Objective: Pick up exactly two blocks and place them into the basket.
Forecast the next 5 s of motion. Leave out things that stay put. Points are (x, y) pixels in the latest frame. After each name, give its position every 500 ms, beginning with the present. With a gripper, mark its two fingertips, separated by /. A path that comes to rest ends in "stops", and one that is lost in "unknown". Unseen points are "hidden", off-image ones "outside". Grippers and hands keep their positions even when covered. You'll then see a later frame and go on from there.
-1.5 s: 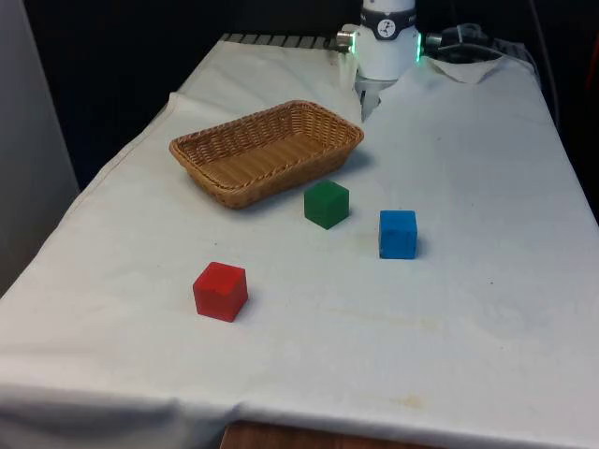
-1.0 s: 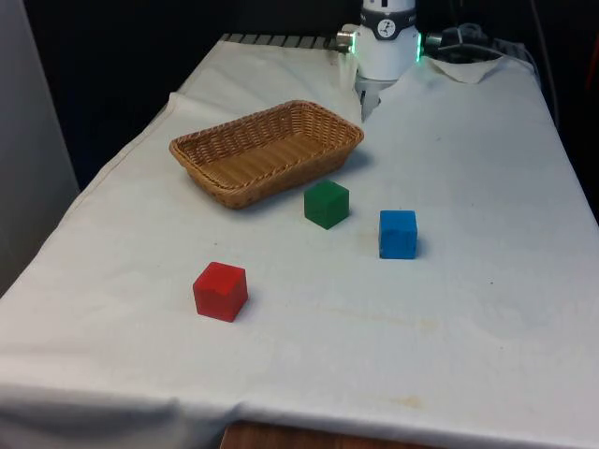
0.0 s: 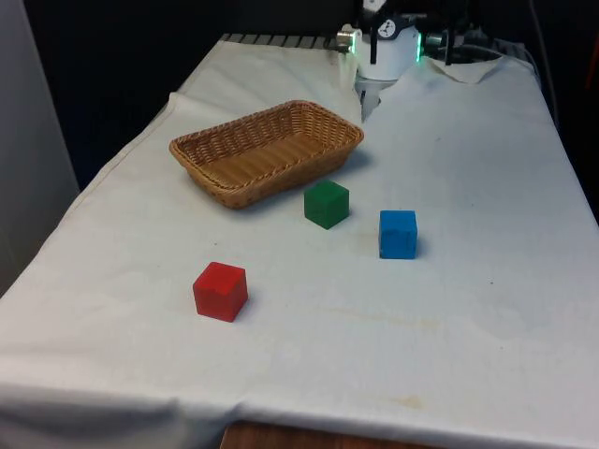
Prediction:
blue block: (398, 235) (398, 235) (398, 235) (398, 235) (398, 235) (398, 235) (397, 234) (397, 232) (396, 230) (400, 189) (399, 149)
black gripper: (373, 64)/(448, 65) (377, 97)/(452, 100) (382, 131)/(456, 134) (381, 163)/(454, 167) (372, 195)/(441, 199) (364, 217)/(432, 220) (365, 225)/(426, 228) (370, 229)/(421, 231) (375, 233)/(416, 235) (379, 192)/(421, 195) (377, 153)/(420, 155)

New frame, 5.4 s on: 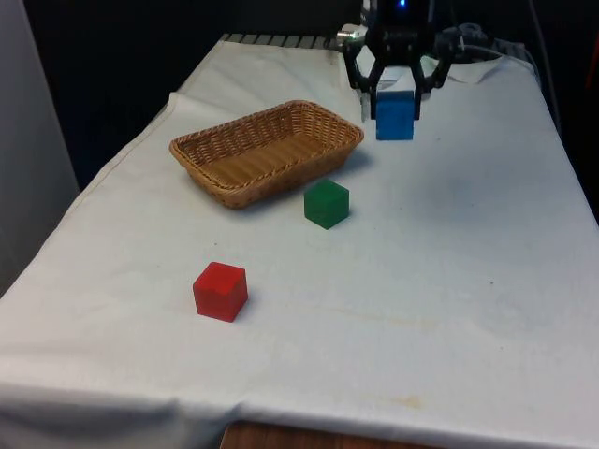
blue block: (395, 115) (377, 91) (355, 76) (329, 78) (313, 92) (302, 113) (291, 128) (292, 134) stops
black gripper: (373, 119)/(416, 120) (357, 94)/(398, 95) (336, 78)/(376, 79) (310, 81)/(348, 82) (295, 95)/(330, 96) (285, 113)/(319, 116) (273, 125)/(307, 130) (269, 121)/(314, 127) (270, 111)/(323, 116) (287, 98)/(343, 101) (314, 93)/(374, 96)

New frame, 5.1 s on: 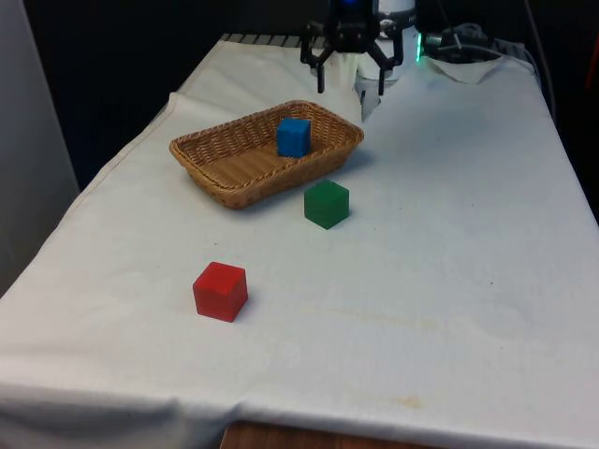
green block: (327, 204) (327, 204) (327, 204) (327, 204) (327, 204) (327, 204) (327, 204) (328, 205) (329, 206) (333, 170) (331, 139)
black gripper: (320, 93)/(381, 95) (336, 99)/(399, 102) (341, 120)/(405, 124) (330, 150)/(393, 154) (324, 171)/(387, 174) (314, 180)/(375, 185) (310, 189)/(365, 195) (311, 198)/(357, 205) (312, 207)/(349, 214) (314, 174)/(353, 180) (313, 143)/(351, 149)

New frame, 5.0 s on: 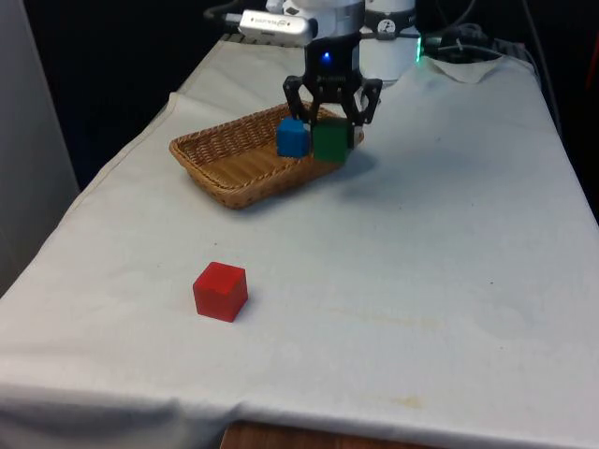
green block: (331, 139) (316, 126) (286, 133) (254, 145) (239, 154) (234, 159) stops
black gripper: (313, 143)/(351, 149) (299, 130)/(335, 135) (268, 136)/(304, 139) (238, 149)/(274, 151) (223, 158)/(259, 158) (214, 158)/(255, 158) (209, 150)/(260, 150) (220, 137)/(277, 137) (241, 121)/(301, 121) (263, 112)/(326, 111) (286, 113)/(353, 113)

